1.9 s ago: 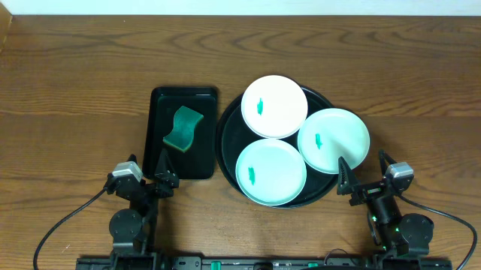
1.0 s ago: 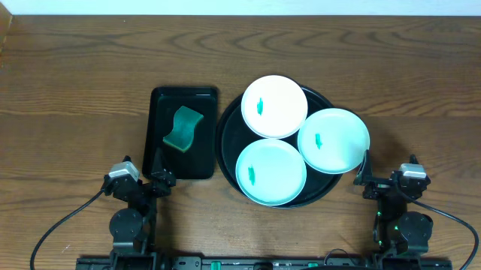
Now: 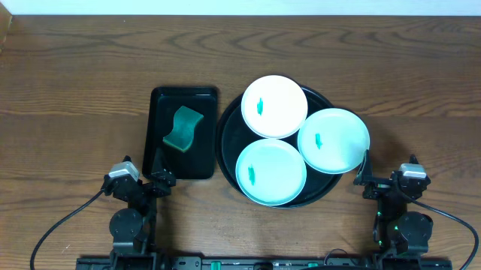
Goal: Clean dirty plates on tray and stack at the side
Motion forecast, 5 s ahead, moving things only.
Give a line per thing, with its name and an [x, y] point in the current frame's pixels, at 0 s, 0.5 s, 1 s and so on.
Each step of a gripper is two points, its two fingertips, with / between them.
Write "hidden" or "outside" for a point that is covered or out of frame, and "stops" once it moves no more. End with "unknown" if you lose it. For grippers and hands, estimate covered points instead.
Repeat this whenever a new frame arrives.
robot's left gripper: [128, 157]/[159, 151] [128, 157]/[159, 151] [128, 157]/[159, 151] [128, 157]/[159, 151] [128, 157]/[159, 151] [129, 156]/[160, 151] [127, 140]/[162, 135] [125, 117]/[164, 112] [153, 129]/[155, 129] [165, 137]/[179, 136] [166, 135]/[180, 133]
robot's right gripper: [367, 151]/[409, 156] [367, 152]/[409, 156] [367, 152]/[409, 156] [367, 151]/[409, 157] [367, 151]/[409, 157] [358, 154]/[398, 155] [365, 142]/[410, 140] [350, 127]/[389, 127] [341, 139]/[343, 139] [307, 175]/[316, 176] [303, 173]/[308, 174]

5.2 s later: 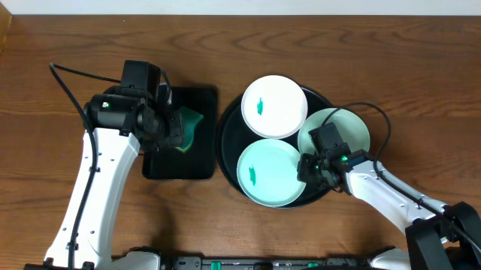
green sponge: [183, 129] [183, 129] [183, 129] [183, 129] [183, 129] [183, 129] [183, 129] [183, 129] [183, 130] [177, 121] [171, 97]
robot's left gripper: [166, 135]/[180, 133] [165, 134]/[179, 133] [166, 118]/[180, 118] [172, 121]/[185, 123] [173, 121]/[186, 122] [174, 124]/[187, 126] [174, 125]/[188, 127] [174, 127]/[188, 129] [181, 129]/[183, 129] [175, 111]/[177, 111] [168, 101]/[170, 102]

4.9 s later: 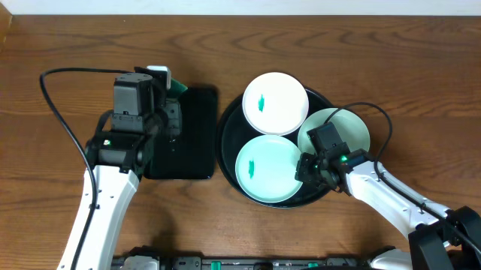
green sponge: [170, 96] [174, 103] [177, 124] [178, 132] [194, 129] [245, 153] [252, 161] stops
robot's left gripper: [167, 101]/[169, 101] [171, 105]/[173, 105] [167, 120]/[169, 120] [172, 121]/[174, 120] [188, 120]/[190, 120] [254, 151]/[256, 151] [249, 154]/[251, 153] [249, 157]/[251, 157] [250, 154]/[252, 154] [250, 155]/[254, 155] [248, 157]/[250, 158]

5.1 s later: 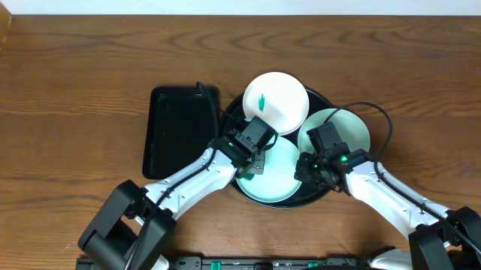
green sponge: [253, 163] [259, 161] [264, 159] [252, 157] [253, 157] [254, 157] [256, 158] [256, 159] [257, 161] [259, 163] [266, 166]
robot's left gripper: [249, 158]/[250, 158] [253, 159]/[255, 159] [268, 157]/[269, 157] [252, 155]/[254, 155] [256, 156]/[257, 157] [278, 162]/[280, 162] [252, 157]/[253, 157] [258, 167]/[260, 167] [272, 167]/[274, 168] [255, 160]/[256, 161] [265, 163]/[266, 163]

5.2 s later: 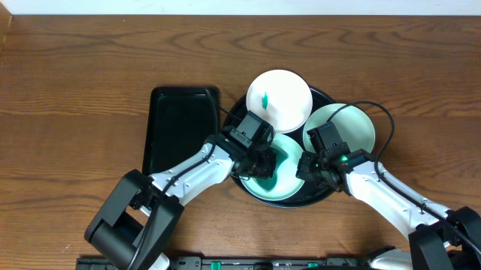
green sponge: [268, 167] [260, 159] [258, 156] [270, 160] [213, 137] [173, 146] [167, 149] [167, 149] [167, 150] stops
mint green plate: [272, 167] [271, 166] [271, 166] [271, 166] [271, 166] [271, 166] [270, 165] [269, 163] [266, 138] [235, 116] [197, 97]
robot's left gripper: [273, 169]/[274, 169] [263, 157]/[265, 157] [256, 149]/[257, 149] [271, 158]/[273, 158] [228, 130]/[229, 130] [162, 142]/[164, 141] [164, 144]/[165, 144] stops
robot's right gripper: [304, 171]/[304, 171] [303, 171]/[303, 171] [303, 171]/[303, 171] [304, 171]/[304, 171] [299, 170]/[307, 173] [303, 172]/[307, 174] [302, 170]/[302, 170] [301, 169]/[301, 169] [302, 152]/[302, 152] [273, 113]/[273, 113] [227, 95]/[227, 95]

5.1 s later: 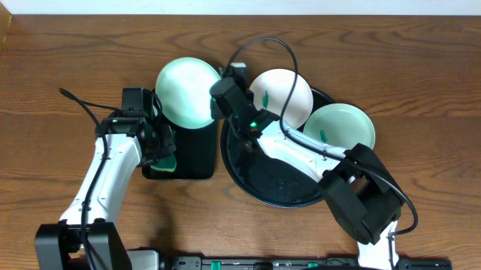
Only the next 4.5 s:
mint green plate: [189, 93] [174, 67] [166, 60] [171, 59] [189, 89] [205, 88] [235, 87] [326, 90] [405, 100] [418, 120]
robot's right gripper: [223, 89]/[223, 89] [201, 56]/[201, 56] [189, 49]/[189, 49] [191, 49]/[191, 49] [212, 75]/[212, 75] [235, 70]/[235, 70] [264, 86]/[264, 86] [391, 92]/[391, 92] [447, 118]/[447, 118] [447, 141]/[447, 141]

